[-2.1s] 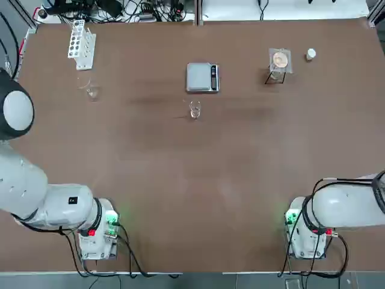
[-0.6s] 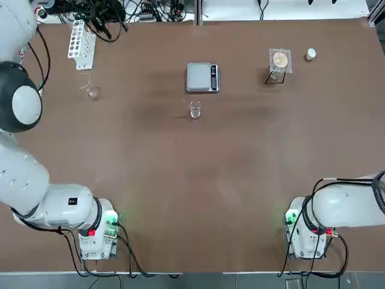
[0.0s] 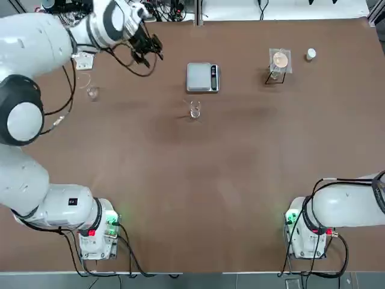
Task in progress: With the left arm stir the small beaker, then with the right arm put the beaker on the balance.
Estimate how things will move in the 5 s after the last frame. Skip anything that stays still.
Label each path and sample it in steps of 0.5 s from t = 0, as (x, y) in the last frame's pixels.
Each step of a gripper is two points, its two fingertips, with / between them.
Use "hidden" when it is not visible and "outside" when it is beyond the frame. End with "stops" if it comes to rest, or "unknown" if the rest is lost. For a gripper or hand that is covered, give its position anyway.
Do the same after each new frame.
left gripper: (149, 67)/(162, 59) (164, 83)/(176, 78) (170, 93)/(179, 89) (175, 99)/(183, 95) (178, 102)/(186, 99) (180, 105)/(188, 102) (182, 106)/(189, 103) (184, 107)/(191, 104) (185, 106)/(191, 103) stops

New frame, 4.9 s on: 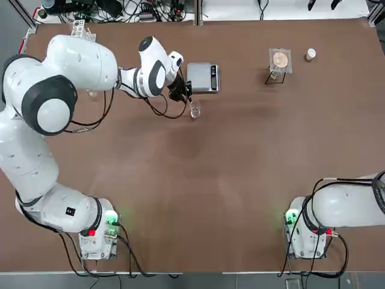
left gripper: (186, 104)/(191, 101) (186, 104)/(191, 102) (187, 102)/(191, 101) (187, 102)/(190, 101) (188, 102)/(190, 101) (188, 100)/(190, 100) (188, 100)/(190, 99) (188, 99)/(191, 98) stops

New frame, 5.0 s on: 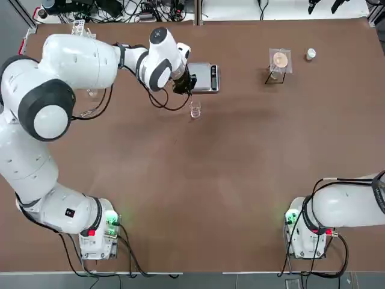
left gripper: (189, 96)/(191, 95) (189, 96)/(191, 96) (191, 99)/(193, 99) stops

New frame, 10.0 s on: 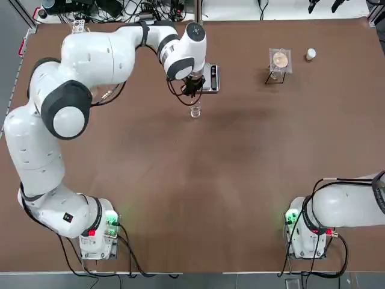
glass stirring rod: (194, 104) (195, 103) (190, 97) (184, 90) (167, 80) (128, 65) (90, 65) (79, 69) (74, 73) (70, 77) (70, 75)
left gripper: (191, 98)/(194, 97) (193, 96)/(196, 96) (188, 90)/(190, 89) (182, 83)/(184, 82) (165, 72)/(167, 72) (124, 58)/(127, 57) (86, 58)/(89, 57) (74, 63)/(77, 61) (69, 67)/(71, 66) (64, 71)/(66, 70) (63, 68)/(66, 67)
right gripper: (310, 13)/(333, 13) (310, 13)/(333, 13) (310, 13)/(333, 13) (310, 13)/(333, 13) (310, 13)/(333, 12) (309, 11)/(332, 11) (308, 10)/(332, 9) (294, 12)/(312, 9) (277, 15)/(288, 9) (260, 19)/(264, 10) (247, 34)/(250, 20)

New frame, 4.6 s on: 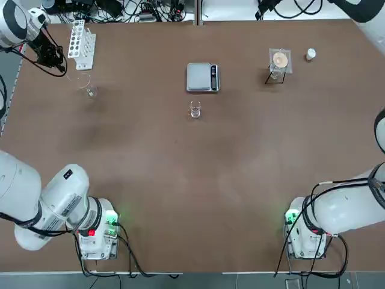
glass stirring rod: (69, 78) (70, 74) (71, 71) (76, 75) (81, 80) (83, 82) (84, 83) stops
left gripper: (63, 72)/(65, 71) (63, 68)/(66, 66) (65, 65)/(67, 63) (70, 69)/(72, 68) (74, 73)/(77, 72) (77, 75)/(79, 74) (77, 76)/(80, 75) (77, 77)/(80, 76) (76, 77)/(80, 74) (69, 72)/(75, 68) (57, 56)/(67, 51)
right gripper: (257, 19)/(259, 10) (244, 37)/(247, 23) (232, 55)/(236, 37) (224, 73)/(227, 54) (216, 91)/(218, 71) (212, 102)/(214, 83) (210, 109)/(213, 91) (208, 112)/(211, 95) (205, 111)/(208, 93) (203, 112)/(206, 94) (200, 114)/(203, 96)

